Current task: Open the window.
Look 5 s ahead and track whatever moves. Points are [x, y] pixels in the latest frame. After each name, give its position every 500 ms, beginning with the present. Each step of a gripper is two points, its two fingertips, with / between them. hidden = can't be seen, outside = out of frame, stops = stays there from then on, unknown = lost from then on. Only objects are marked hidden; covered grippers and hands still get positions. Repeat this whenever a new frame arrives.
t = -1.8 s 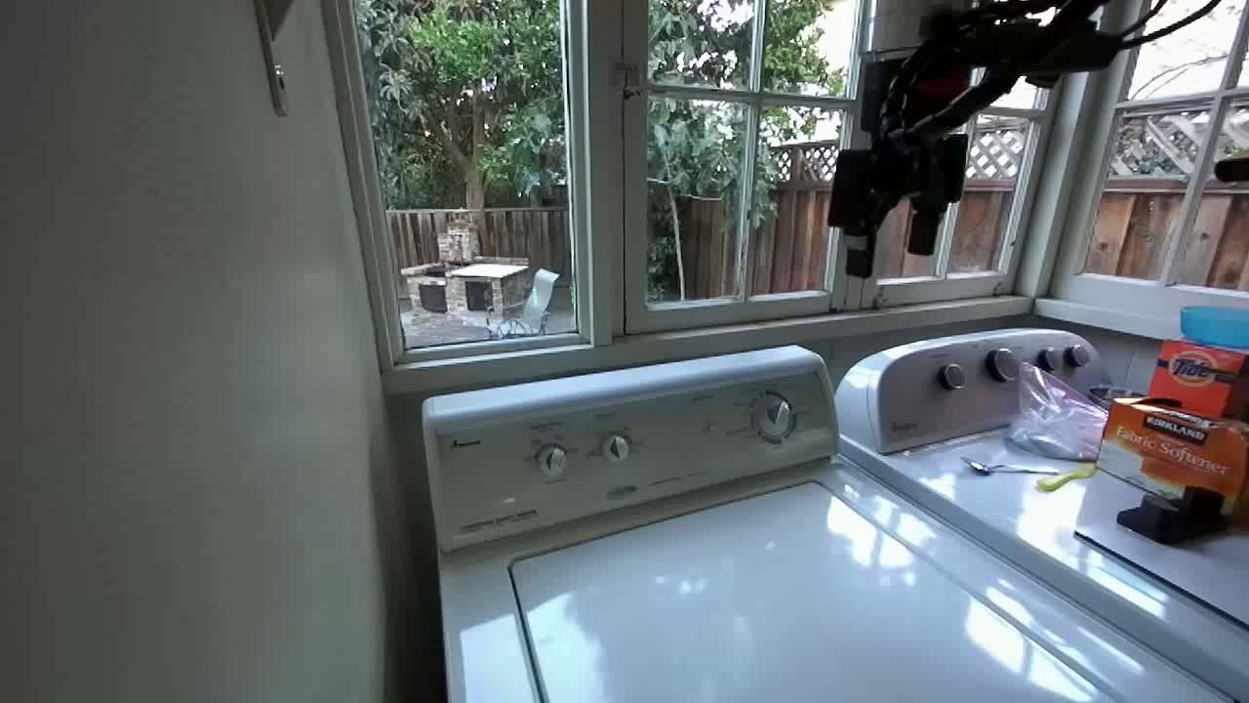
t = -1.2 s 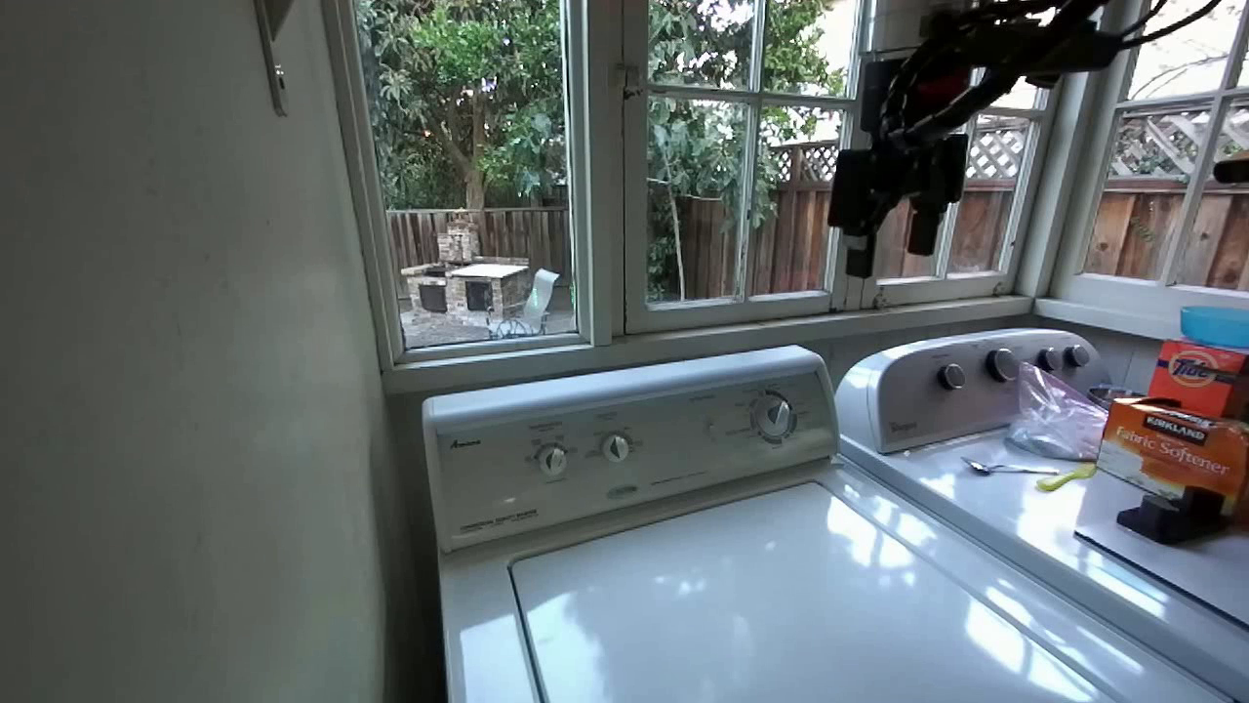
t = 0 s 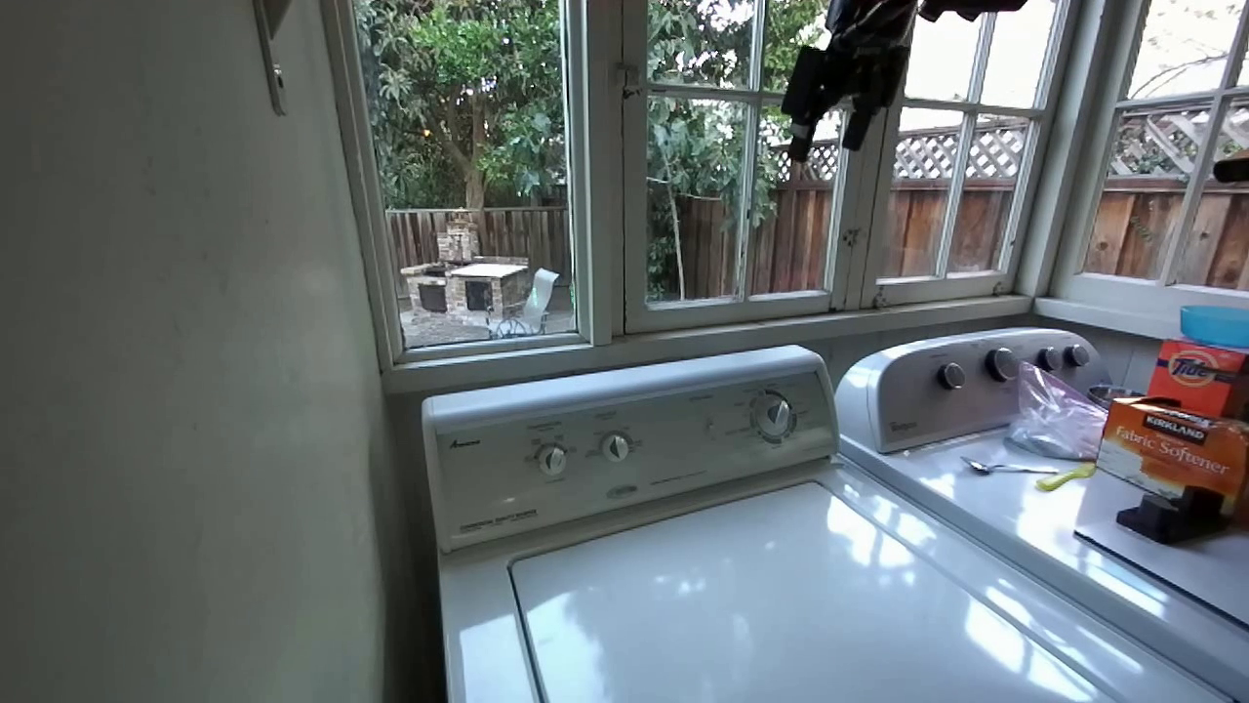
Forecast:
gripper: [848, 149]/[798, 160] [780, 94]/[733, 107] [762, 75]/[716, 86] [735, 59]/[686, 59] [701, 67]/[654, 62] [691, 70]/[645, 64] [688, 65]/[641, 59] [679, 69]/[633, 63] [674, 70]/[629, 62] [671, 74]/[628, 64] [651, 78]/[629, 72]

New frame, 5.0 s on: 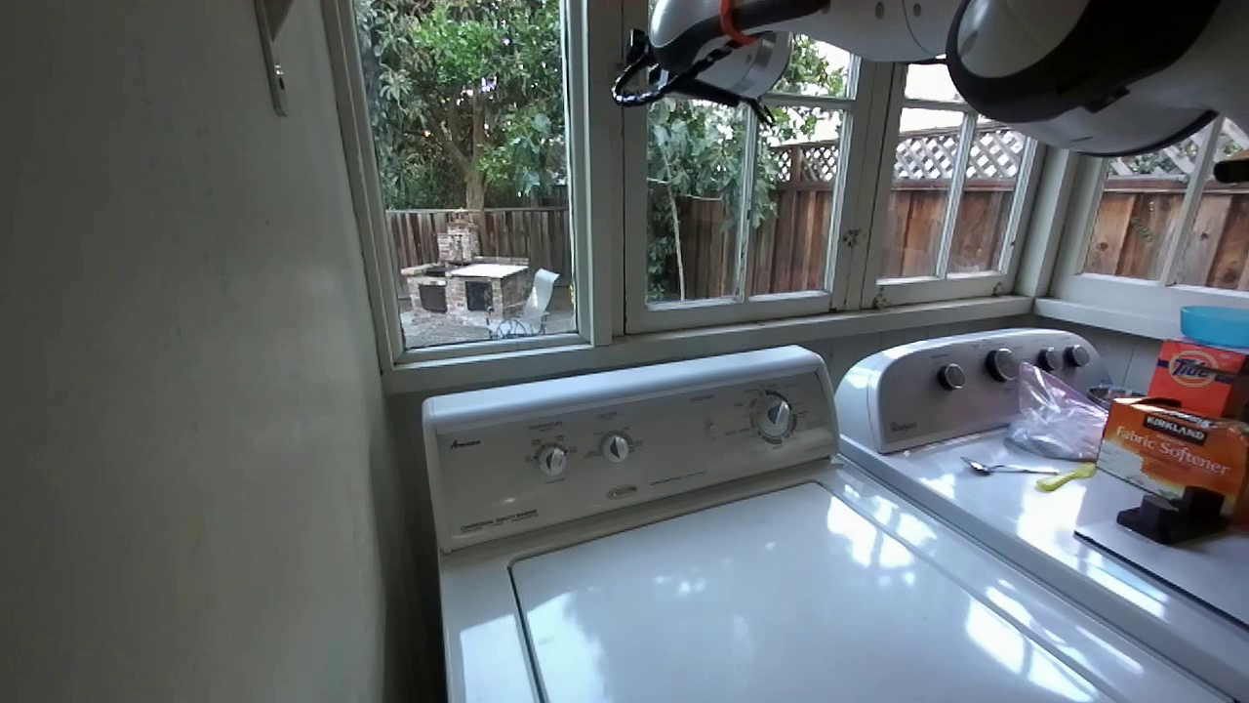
gripper: [651, 78]/[629, 72] [649, 79]/[626, 72] [641, 79]/[634, 77] [641, 79]/[635, 77] [651, 81]/[646, 80] [663, 80]/[658, 80] [691, 101]/[663, 97] [718, 92]/[659, 81] [714, 94]/[654, 78] [706, 91]/[650, 71] [712, 91]/[659, 86]

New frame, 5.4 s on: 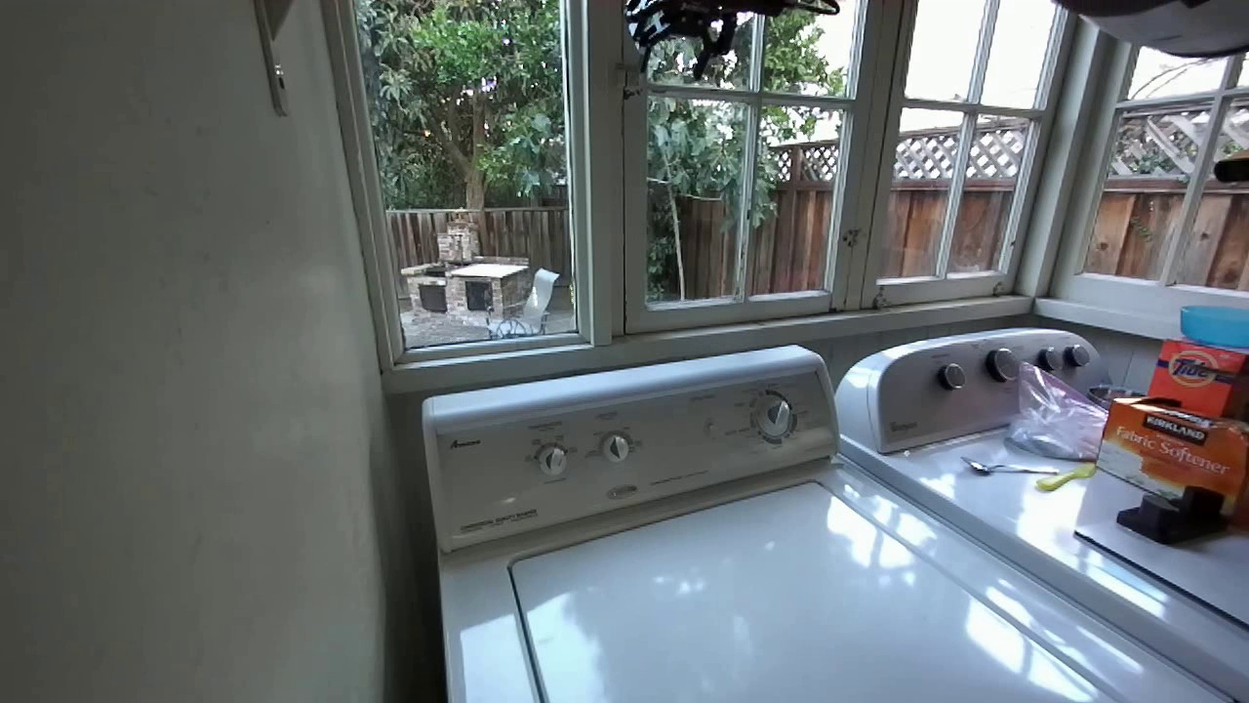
gripper: [695, 76]/[644, 70] [689, 76]/[640, 70] [676, 83]/[629, 77] [665, 73]/[623, 68] [660, 76]/[623, 71] [652, 79]/[626, 77] stops

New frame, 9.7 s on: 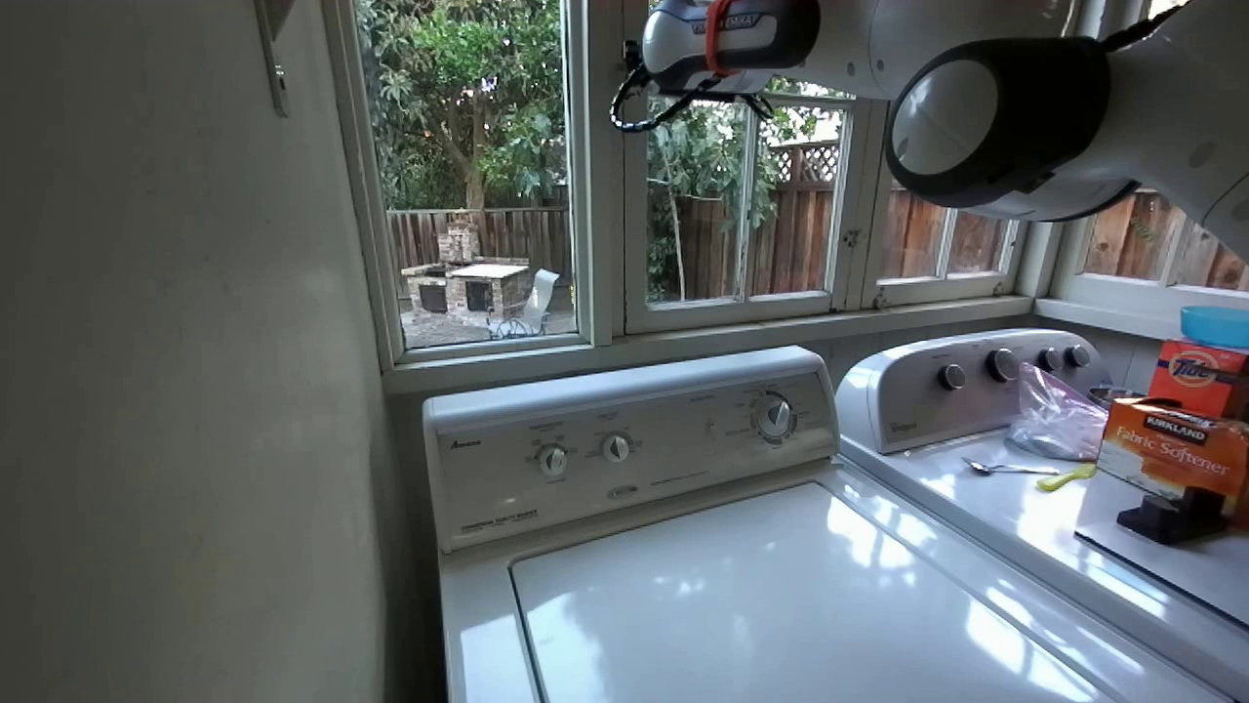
white-framed hinged window sash: [746, 152] [746, 152] [746, 152] [749, 153] [752, 154] [756, 154] [767, 156] stops
gripper: [641, 81]/[634, 80] [640, 82]/[635, 79] [640, 83]/[635, 79] [643, 83]/[639, 77] [652, 80]/[649, 73] [675, 74]/[671, 67] [706, 67]/[701, 60] [724, 63]/[720, 57] [726, 70]/[720, 62] [781, 145]/[759, 125] [784, 110]/[753, 88]

